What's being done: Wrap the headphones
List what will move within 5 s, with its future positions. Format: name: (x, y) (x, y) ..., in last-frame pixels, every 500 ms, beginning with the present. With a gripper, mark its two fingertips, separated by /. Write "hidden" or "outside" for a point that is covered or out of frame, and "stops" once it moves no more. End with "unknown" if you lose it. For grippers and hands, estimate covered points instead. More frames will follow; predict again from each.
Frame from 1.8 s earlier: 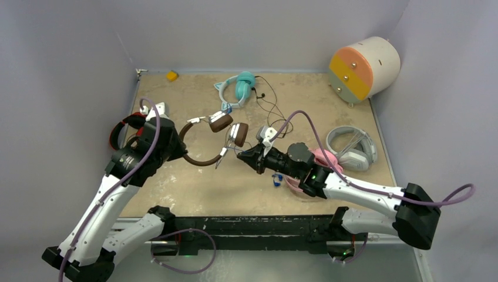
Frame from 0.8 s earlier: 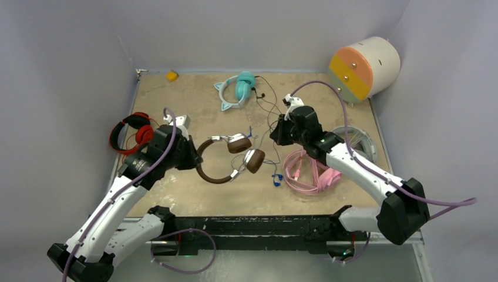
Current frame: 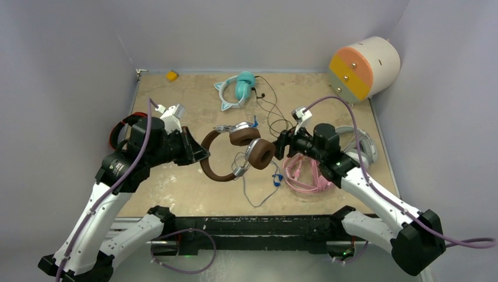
brown headphones with blue cable: (239, 152) (241, 152) (243, 151) (246, 166) (246, 153) (244, 124) (218, 105) (212, 109) (215, 125) (219, 130) (222, 127)
robot's left gripper: (209, 153)/(209, 153) (210, 150)/(211, 150) (213, 151)/(214, 151) (218, 163)/(219, 163) (224, 157)/(224, 157) (214, 131)/(215, 131) (187, 119)/(188, 118) (178, 120)/(179, 119) (182, 129)/(183, 129) (187, 134)/(188, 134) (190, 129)/(191, 128)
robot's right gripper: (265, 145)/(277, 138) (254, 154)/(260, 137) (235, 164)/(235, 149) (240, 139)/(240, 139) (233, 143)/(233, 143) (228, 177)/(228, 176) (231, 184)/(231, 183) (233, 185)/(233, 184) (241, 163)/(241, 163) (247, 173)/(247, 173) (252, 178)/(252, 178)

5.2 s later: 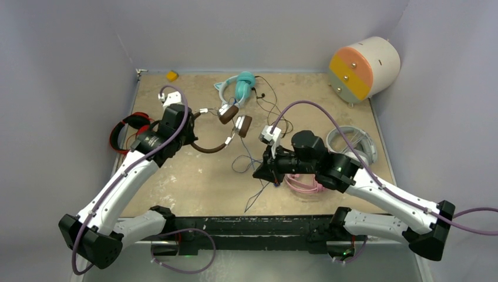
brown headphones with blue cable: (222, 127) (230, 156) (240, 171) (237, 167) (237, 156) (243, 169) (249, 175) (249, 165) (249, 156) (249, 151) (250, 146)
robot's left gripper: (189, 133)/(190, 133) (207, 150)/(208, 151) (216, 156)/(217, 157) (212, 147)/(213, 148) (210, 130)/(211, 131) (220, 145)/(221, 146) (225, 152)/(226, 153) (219, 150)/(220, 151) (215, 144)/(216, 144) (211, 137)/(213, 138) (213, 134)/(215, 135)
robot's right gripper: (253, 174)/(253, 174) (247, 161)/(247, 161) (252, 149)/(252, 149) (263, 149)/(263, 149) (268, 142)/(268, 142) (263, 133)/(263, 133) (265, 136)/(265, 136) (265, 140)/(273, 135) (255, 152)/(268, 141) (242, 172)/(249, 159) (236, 180)/(244, 169)

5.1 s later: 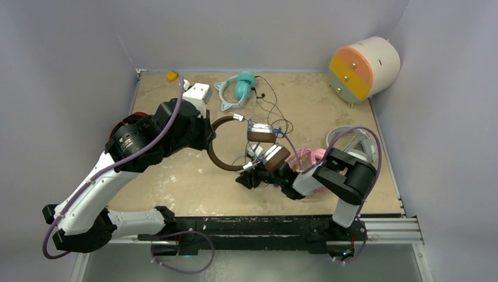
brown headphones with blue cable: (250, 145) (241, 112) (224, 106) (223, 130) (232, 157) (239, 180) (236, 182) (248, 174) (248, 133) (239, 101) (221, 100)
robot's left gripper: (214, 134)/(215, 134) (205, 107)/(206, 107) (189, 95)/(191, 95) (195, 123)/(196, 123) (207, 141)/(208, 142) (223, 159)/(224, 160) (212, 158)/(213, 159) (221, 156)/(222, 157) (213, 127)/(214, 127) (207, 102)/(208, 102) (190, 105)/(191, 105)
robot's right gripper: (236, 179)/(239, 174) (241, 189)/(241, 189) (243, 191)/(243, 191) (242, 166)/(242, 166) (247, 147)/(247, 147) (255, 141)/(255, 141) (260, 140)/(260, 140) (261, 145)/(261, 145) (248, 160)/(249, 159) (240, 180)/(240, 179) (243, 180)/(243, 180)

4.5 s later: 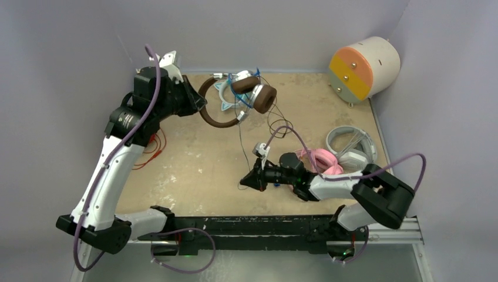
brown headphones with blue cable: (238, 98) (220, 100) (216, 100) (214, 107) (218, 126) (223, 143) (228, 155) (231, 170) (240, 174) (247, 169) (251, 156)
robot's left gripper: (205, 101)/(206, 100) (189, 108)/(190, 107) (182, 115)/(183, 115) (183, 107)/(185, 106) (184, 117)/(186, 117) (192, 130)/(193, 130) (199, 135)/(200, 136) (206, 148)/(206, 149) (211, 156)/(212, 157) (223, 154)/(224, 155) (226, 144)/(227, 144)
robot's right gripper: (240, 181)/(240, 181) (243, 179)/(243, 179) (245, 177)/(245, 177) (253, 186)/(253, 186) (249, 175)/(249, 175) (246, 160)/(246, 160) (243, 144)/(243, 144) (254, 137)/(254, 137) (264, 136)/(264, 136) (256, 142)/(256, 142) (252, 155)/(253, 154)

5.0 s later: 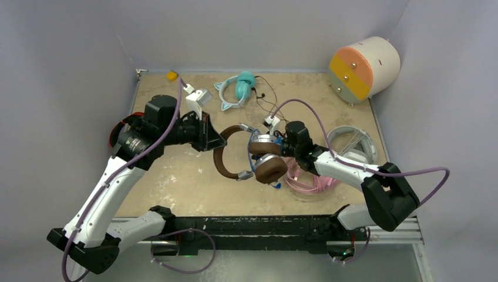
brown headphones with blue cable: (251, 155) (252, 137) (245, 111) (230, 96) (220, 103) (223, 121) (234, 146) (238, 162) (240, 175) (242, 183) (251, 165)
robot's left gripper: (226, 142)/(227, 142) (221, 126)/(222, 127) (212, 106)/(213, 106) (197, 98)/(198, 98) (185, 104)/(186, 104) (190, 119)/(191, 119) (210, 137)/(212, 138) (217, 144)/(218, 145) (222, 149)/(223, 149) (225, 158)/(225, 159) (220, 147)/(221, 148)
robot's right gripper: (252, 156)/(253, 155) (247, 161)/(250, 159) (242, 178)/(245, 176) (242, 186)/(242, 185) (250, 179)/(250, 179) (251, 167)/(251, 167) (260, 153)/(260, 153) (262, 150)/(262, 150) (269, 146)/(269, 146) (270, 146)/(271, 145) (251, 156)/(252, 155)

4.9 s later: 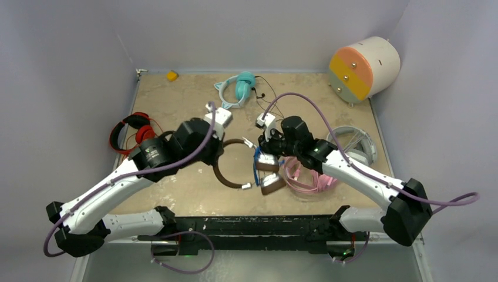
brown headphones with blue cable: (251, 167) (253, 152) (254, 152) (256, 153) (258, 153) (260, 153) (258, 140) (254, 140) (249, 140) (247, 145) (248, 148)
robot's left gripper: (223, 151)/(224, 151) (220, 141)/(221, 141) (220, 140)/(221, 141) (223, 142)/(224, 142) (225, 142)/(226, 143) (227, 142)/(228, 142) (224, 133)/(225, 133) (217, 128)/(218, 128) (217, 134)/(218, 134) (217, 140)/(218, 140) (222, 145)/(223, 145)
robot's right gripper: (254, 156)/(255, 155) (245, 166)/(248, 161) (254, 165)/(261, 155) (256, 171)/(267, 155) (253, 171)/(262, 156) (251, 165)/(252, 161) (250, 178)/(250, 178) (256, 183)/(256, 183) (252, 173)/(252, 173) (245, 154)/(246, 154) (238, 142)/(243, 142)

